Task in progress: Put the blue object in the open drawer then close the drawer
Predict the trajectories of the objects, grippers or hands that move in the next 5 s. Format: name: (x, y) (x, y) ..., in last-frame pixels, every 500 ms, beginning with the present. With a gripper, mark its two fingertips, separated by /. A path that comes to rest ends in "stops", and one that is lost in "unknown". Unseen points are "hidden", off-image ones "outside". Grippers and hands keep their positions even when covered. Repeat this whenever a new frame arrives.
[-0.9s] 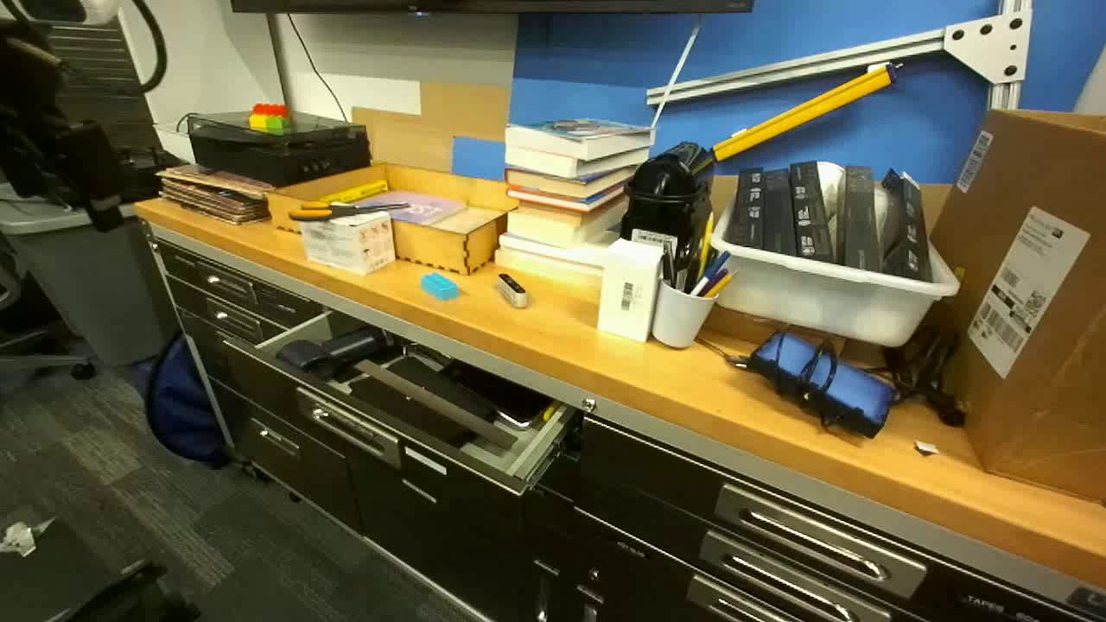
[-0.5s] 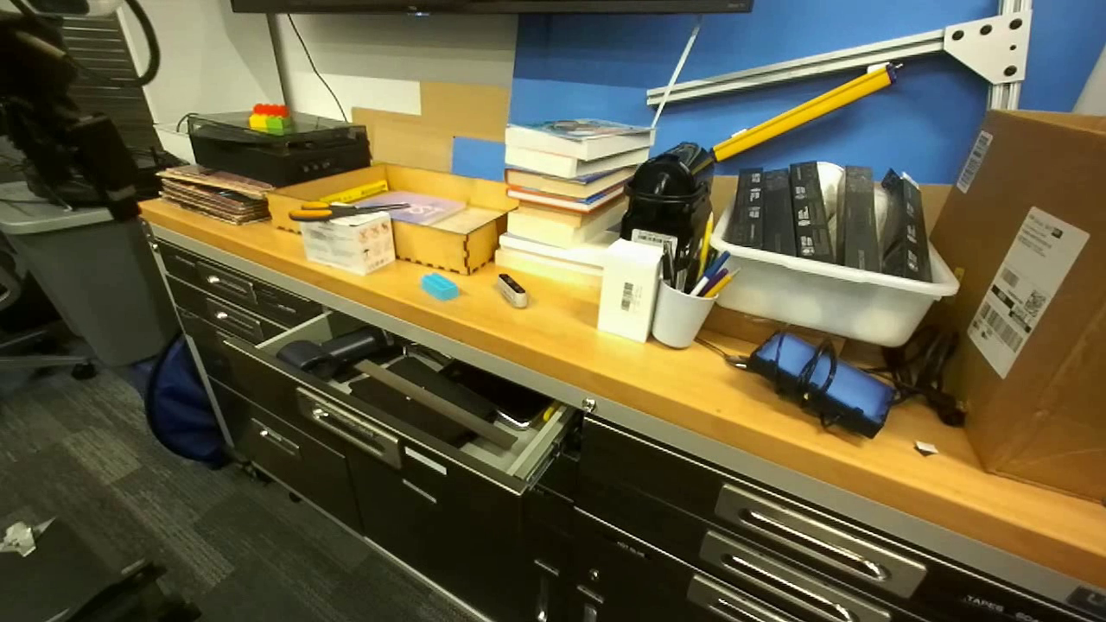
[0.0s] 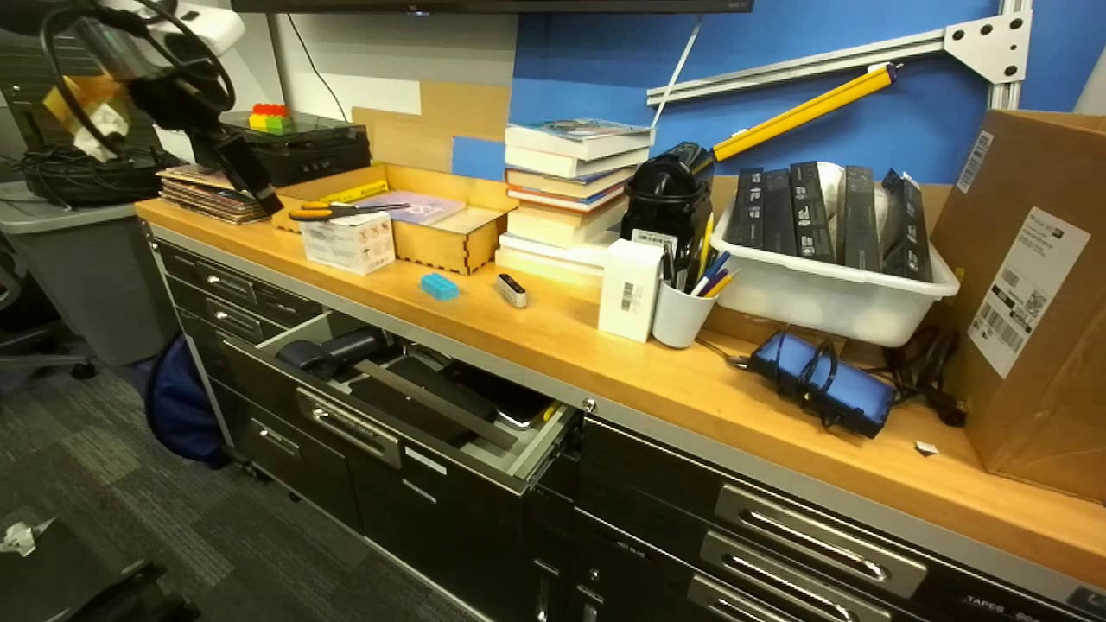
blue block: (439, 287) (439, 287) (439, 287) (439, 287) (439, 287) (439, 289) (422, 298) (338, 327) (347, 340) (335, 369) (328, 380)
gripper: (276, 208)/(247, 187) (373, 218)/(352, 209) (412, 271)/(393, 254) (438, 272)/(421, 253) (453, 285)/(438, 266) (449, 299)/(438, 283) (432, 305)/(423, 288) (341, 338)/(335, 320) (350, 346)/(347, 327) (328, 371)/(326, 345) (265, 393)/(262, 366)

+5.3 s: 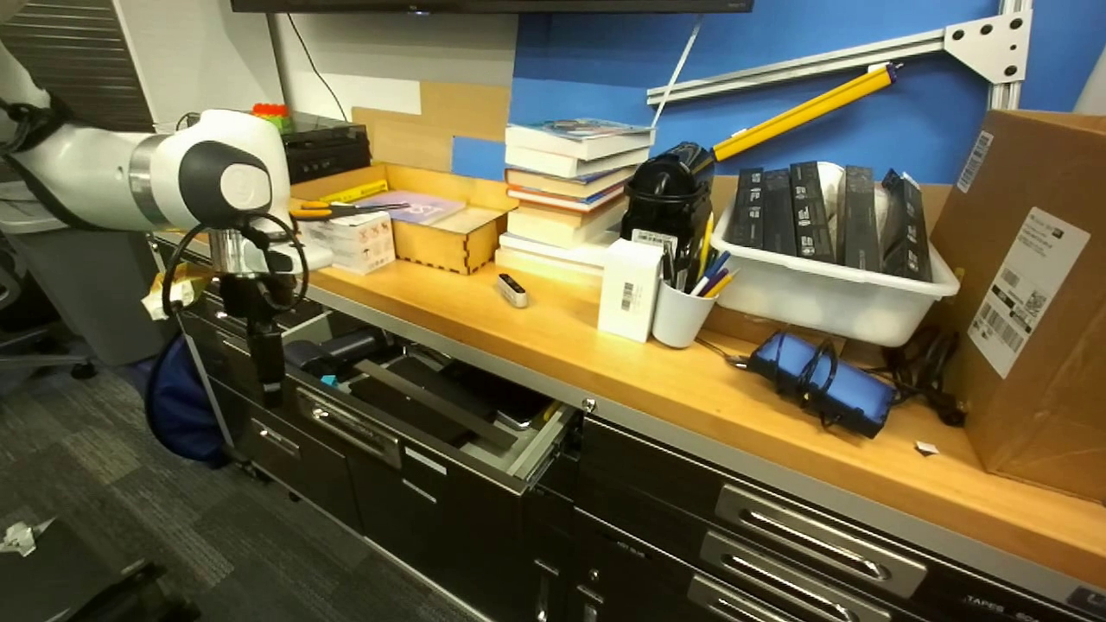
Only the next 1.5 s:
blue block: (328, 380) (345, 370) (370, 356) hidden
black drawer with metal handle: (411, 401) (426, 397) (448, 393) (454, 390)
gripper: (275, 404)/(267, 381) (307, 402)/(298, 383) (360, 370)/(354, 351) (357, 354)/(353, 334)

